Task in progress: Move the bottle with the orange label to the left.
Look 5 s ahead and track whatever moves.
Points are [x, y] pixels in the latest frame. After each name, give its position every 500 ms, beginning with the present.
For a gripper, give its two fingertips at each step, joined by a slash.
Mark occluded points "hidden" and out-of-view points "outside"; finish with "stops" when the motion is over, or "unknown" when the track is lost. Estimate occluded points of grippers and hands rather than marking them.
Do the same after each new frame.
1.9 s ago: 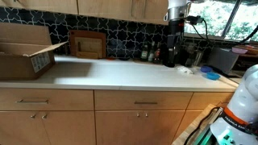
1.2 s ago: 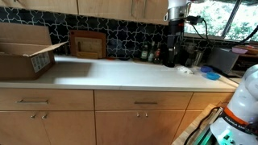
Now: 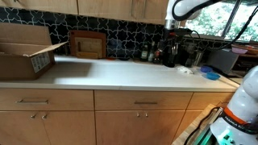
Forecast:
gripper: [169, 53]/[162, 55] [171, 58]/[162, 59] [170, 60]/[161, 58] [169, 59]/[161, 57] [164, 55]/[156, 55] [162, 56]/[154, 55] [161, 56]/[153, 55] [161, 54]/[153, 53] [159, 53]/[154, 53] stops

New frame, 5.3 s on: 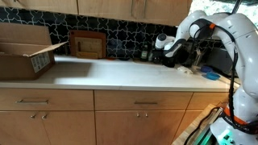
round syrup bottle with orange label: [157, 57] [158, 57] [158, 57] [156, 56] [149, 56] [140, 55] [130, 56] [126, 57] [123, 58] [117, 61] [114, 64]
gripper: [159, 53]/[156, 53] [160, 52]/[157, 52] [160, 53]/[157, 53] [158, 52]/[155, 52] [151, 50]/[148, 50] [141, 49]/[138, 49] [131, 49]/[128, 49] [124, 51]/[122, 51] [124, 50]/[122, 51] [115, 54]/[113, 55] [113, 56]/[111, 57]

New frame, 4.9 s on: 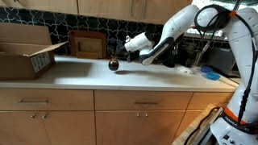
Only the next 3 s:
gripper: [113, 56]/[111, 57] [113, 59]/[111, 60] [113, 60]/[111, 61] [113, 58]/[110, 60] [116, 58]/[111, 62] [128, 56]/[124, 61] [141, 54]/[136, 57]

